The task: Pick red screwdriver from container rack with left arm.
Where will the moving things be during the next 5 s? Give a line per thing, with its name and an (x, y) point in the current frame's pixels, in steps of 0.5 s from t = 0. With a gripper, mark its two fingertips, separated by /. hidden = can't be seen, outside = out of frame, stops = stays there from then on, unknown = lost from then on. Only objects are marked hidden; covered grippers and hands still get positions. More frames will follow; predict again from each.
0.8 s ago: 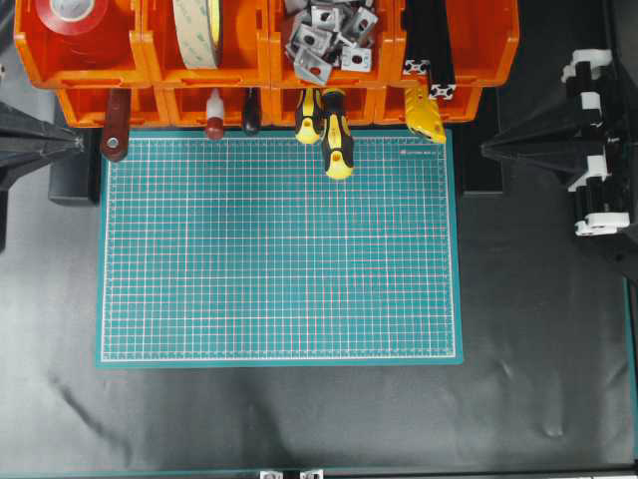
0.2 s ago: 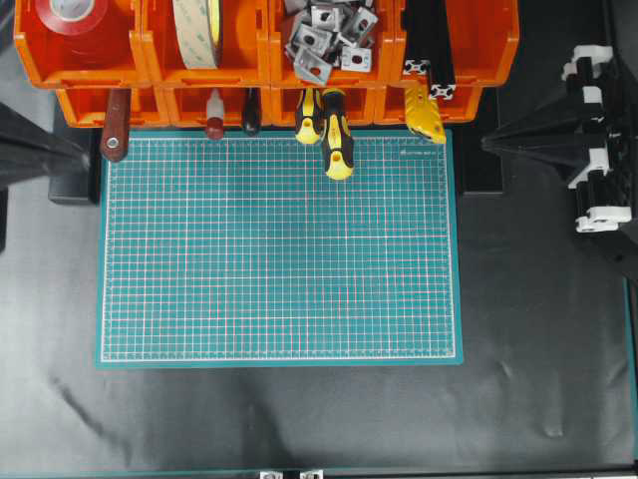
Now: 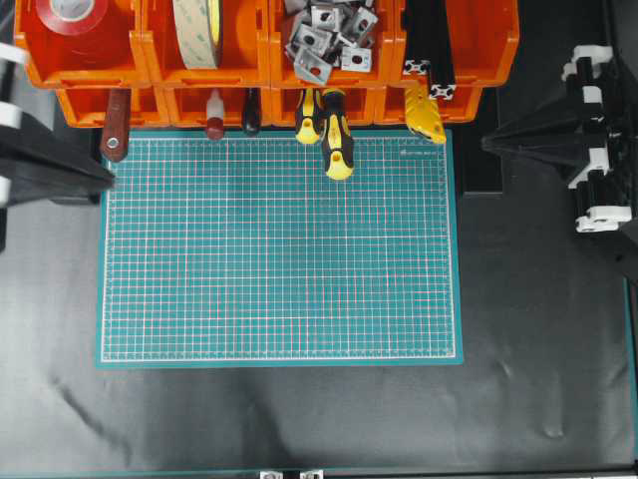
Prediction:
red screwdriver: (215, 102) (215, 102) (215, 102) (215, 102) (215, 102) (215, 102) (215, 102) (215, 102) (215, 102) (217, 114) (209, 195)
robot's left gripper: (118, 176)/(117, 184) (151, 180)/(150, 188) (206, 172)/(206, 178) (238, 163)/(238, 169) (243, 159)/(242, 165) (237, 123)/(235, 190) (214, 88)/(218, 156) (220, 87)/(226, 154) (220, 97)/(224, 143) (222, 109)/(225, 138) (214, 208)/(216, 233)
robot's right gripper: (492, 148)/(492, 136) (491, 151)/(490, 139) (494, 150)/(493, 138) (502, 154)/(501, 142) (521, 155)/(520, 144) (519, 159)/(518, 148) (518, 164)/(517, 152) (517, 165)/(516, 154) (517, 165)/(516, 154) (518, 164)/(517, 153) (529, 163)/(527, 152)

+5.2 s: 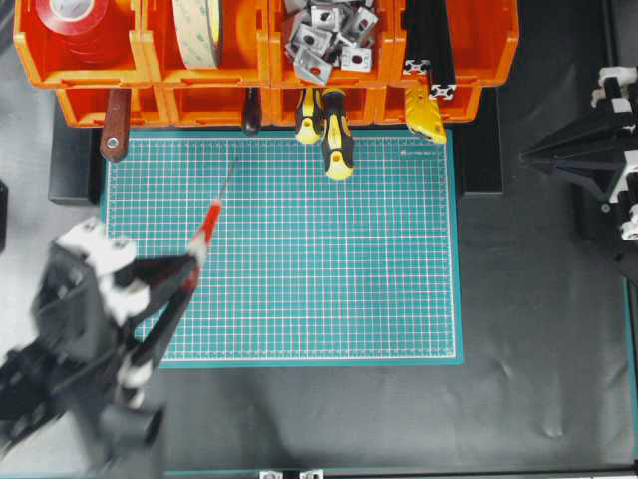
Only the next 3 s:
red screwdriver: (204, 237) (250, 249) (296, 260) (307, 245) (290, 238) (261, 208) (256, 207)
robot's left gripper: (192, 256)/(193, 281) (251, 319)/(245, 338) (298, 284)/(290, 303) (306, 258)/(298, 278) (304, 249)/(281, 304) (287, 233)/(278, 301) (172, 179)/(175, 264)

